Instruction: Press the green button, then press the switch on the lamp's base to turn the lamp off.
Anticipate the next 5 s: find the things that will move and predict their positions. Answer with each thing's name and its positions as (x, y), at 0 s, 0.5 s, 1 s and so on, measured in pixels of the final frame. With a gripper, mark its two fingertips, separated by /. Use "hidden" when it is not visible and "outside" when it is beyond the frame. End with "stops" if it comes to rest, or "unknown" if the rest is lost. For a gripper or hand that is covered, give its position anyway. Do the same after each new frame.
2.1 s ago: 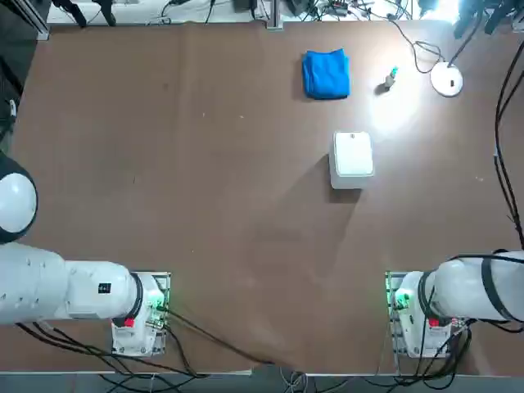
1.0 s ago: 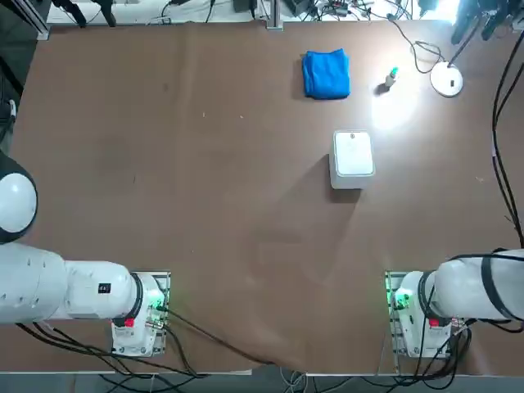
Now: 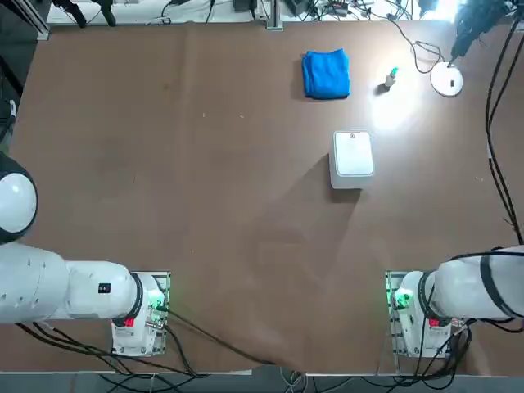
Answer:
right gripper: (454, 56)/(462, 56) (431, 65)/(436, 64) (411, 68)/(415, 68) (399, 68)/(402, 68) (394, 70)/(397, 70) (392, 72)/(395, 72) stops

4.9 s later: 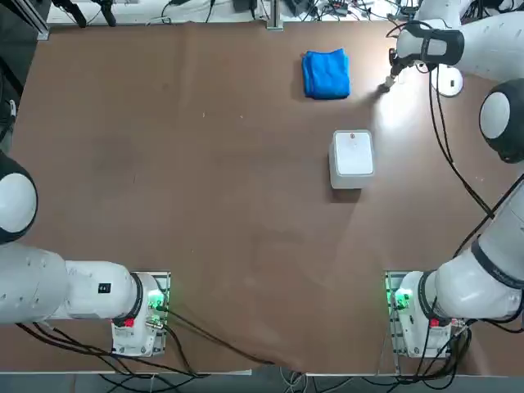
right gripper: (391, 75)/(395, 75) (391, 72)/(395, 72) (408, 78)/(412, 78) (426, 84)/(429, 84) (445, 105)/(448, 105) (458, 108)/(461, 108) (455, 100)/(458, 100) (453, 91)/(456, 91) (450, 85)/(454, 85) stops

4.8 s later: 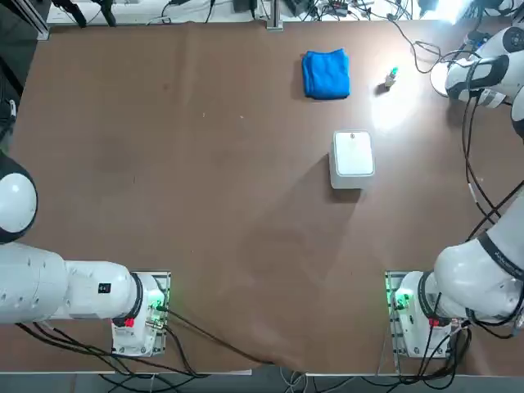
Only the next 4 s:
right gripper: (451, 84)/(454, 84) (451, 84)/(454, 84) (451, 84)/(454, 84) (451, 85)/(454, 85) (449, 86)/(453, 86) (447, 89)/(450, 90) (445, 93)/(449, 94) (451, 89)/(458, 92) (456, 86)/(467, 90)

